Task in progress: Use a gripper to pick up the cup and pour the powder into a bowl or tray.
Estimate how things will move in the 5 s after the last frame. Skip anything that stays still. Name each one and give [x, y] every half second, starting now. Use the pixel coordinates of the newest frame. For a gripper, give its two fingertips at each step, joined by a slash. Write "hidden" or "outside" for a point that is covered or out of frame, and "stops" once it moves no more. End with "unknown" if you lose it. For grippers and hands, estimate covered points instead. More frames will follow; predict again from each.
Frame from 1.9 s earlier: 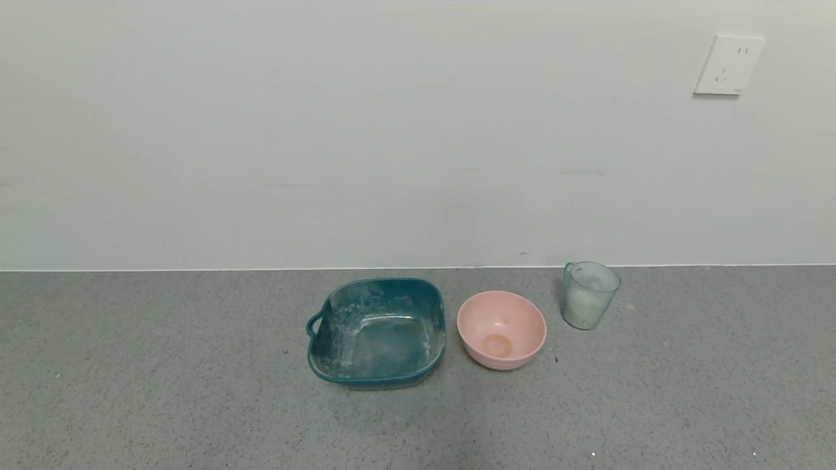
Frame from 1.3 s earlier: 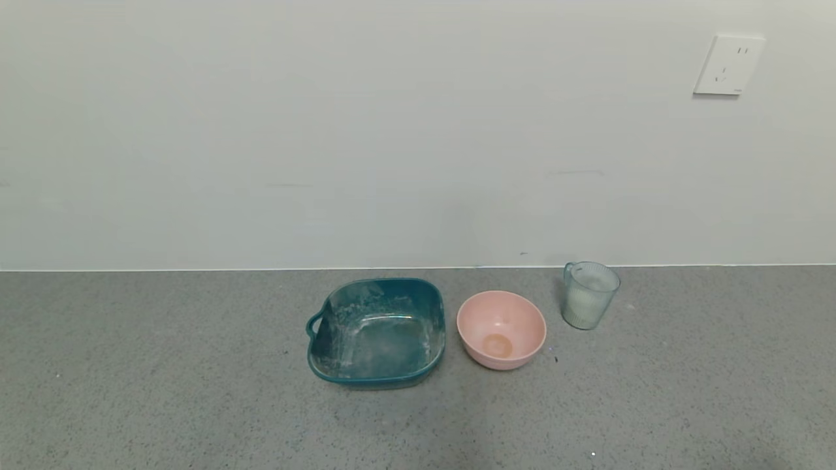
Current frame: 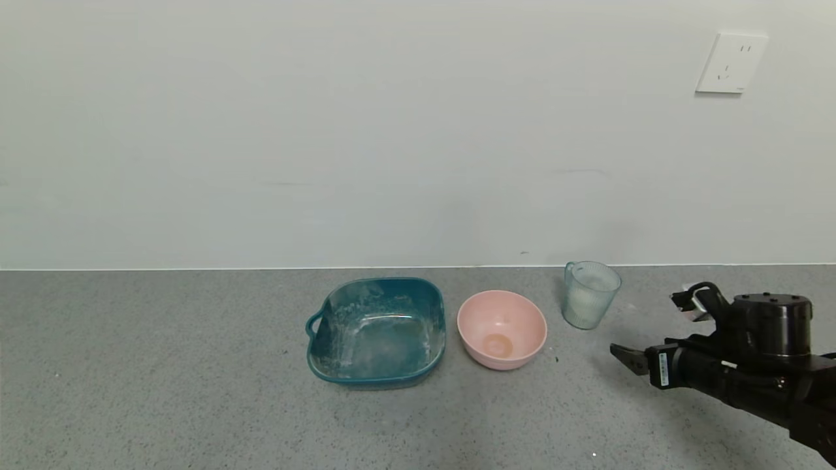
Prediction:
translucent measuring cup: [589, 295] [589, 295] [589, 295] [589, 295] [589, 295] [589, 295] [589, 295] [589, 294] [589, 293] [591, 288] [590, 266]
white powder: [587, 304] [587, 304] [587, 304] [587, 304] [587, 304] [587, 304] [587, 304] [586, 304] [586, 302] [588, 298] [588, 275]
robot's right gripper: [615, 348]/[667, 341] [586, 336]/[633, 328] [578, 319]/[623, 311] [571, 310]/[616, 303] [567, 306]/[612, 299] [565, 301]/[609, 295] [563, 296]/[607, 291] [565, 297]/[601, 292] [566, 297]/[601, 292] [568, 293]/[603, 288] [569, 271]/[606, 263]

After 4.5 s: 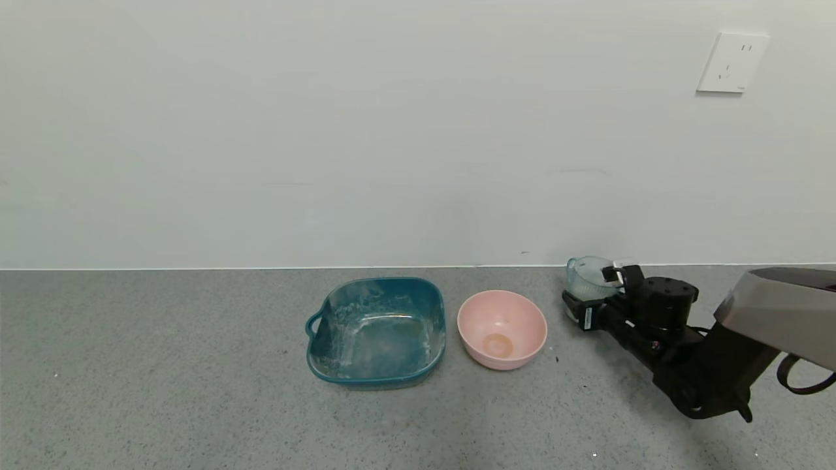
translucent measuring cup: [590, 290] [591, 268] [577, 236] [549, 223] [518, 233] [491, 242] [474, 249] [457, 255] [445, 261] [439, 265] [434, 270]
white powder: [588, 299] [588, 277] [577, 247] [552, 233] [522, 242] [496, 252] [480, 258] [463, 265] [451, 270] [443, 275] [437, 279]
robot's right gripper: [568, 293]/[603, 288] [569, 273]/[606, 266] [555, 246]/[592, 233] [528, 237]/[563, 214] [492, 240]/[525, 212] [476, 253]/[505, 221] [457, 260]/[481, 224] [456, 267]/[471, 228] [452, 279]/[457, 239] [447, 278]/[444, 238] [449, 279]/[439, 241]

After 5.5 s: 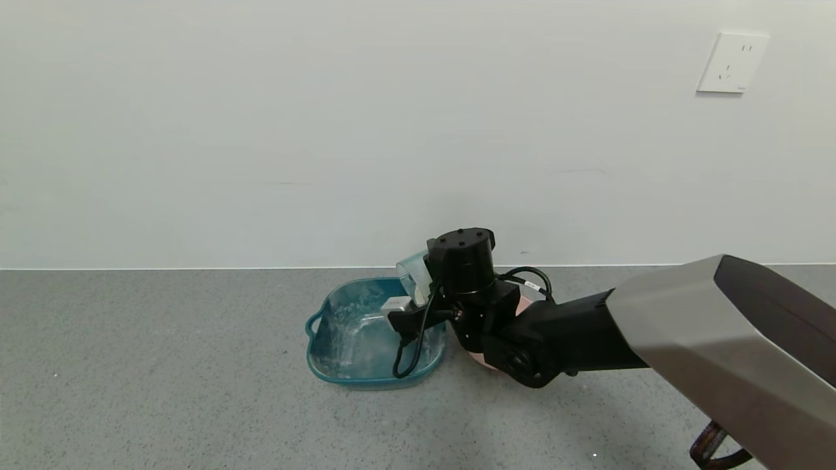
translucent measuring cup: [430, 274] [426, 277] [424, 279] [422, 281] [420, 283] [419, 284] [418, 285] [417, 286] [422, 277] [430, 270] [440, 264]
white powder: [430, 285] [421, 293] [415, 311] [412, 326] [410, 340] [409, 345] stops
robot's right gripper: [449, 279]/[434, 242] [448, 280]/[429, 244] [447, 283]/[426, 248] [446, 283]/[424, 249] [446, 284]/[424, 250] [445, 285]/[423, 250] [445, 285]/[423, 250] [444, 288]/[421, 253] [444, 278]/[424, 242] [443, 290]/[436, 249] [441, 287]/[457, 245]

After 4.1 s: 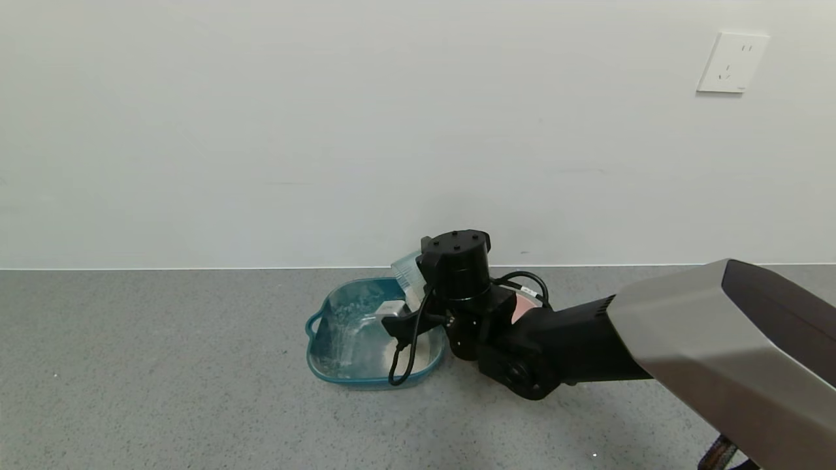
translucent measuring cup: [423, 274] [433, 268] [443, 262] [493, 249] [552, 234] [576, 239] [588, 251] [600, 263] [593, 283] [588, 293] [585, 300]
robot's right gripper: [446, 277]/[427, 240] [442, 294]/[441, 251] [441, 283]/[464, 243] [477, 267]/[518, 240] [533, 238]/[582, 227] [558, 247]/[606, 243] [579, 247]/[626, 248] [580, 261]/[622, 261] [568, 285]/[606, 283] [562, 298]/[599, 296] [561, 304]/[597, 301]

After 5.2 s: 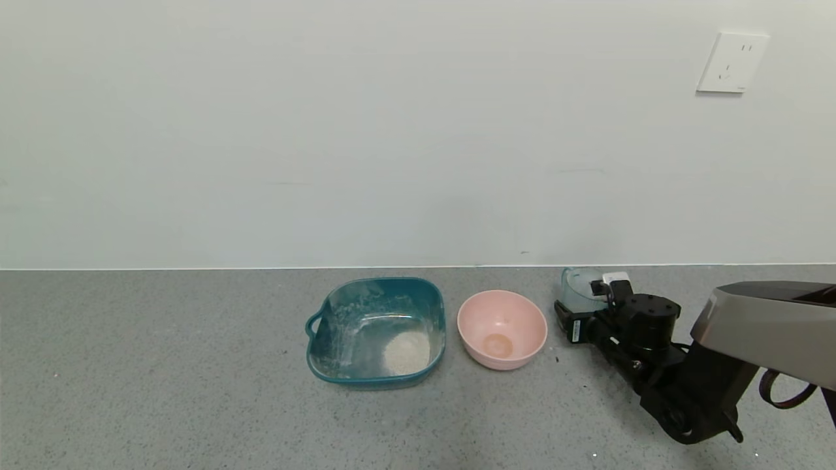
robot's right gripper: [560, 304]/[597, 301] [556, 306]/[599, 302] [562, 316]/[607, 310] [585, 317]/[638, 310] [638, 323]/[703, 310] [759, 373]/[835, 350] outside outside outside outside outside

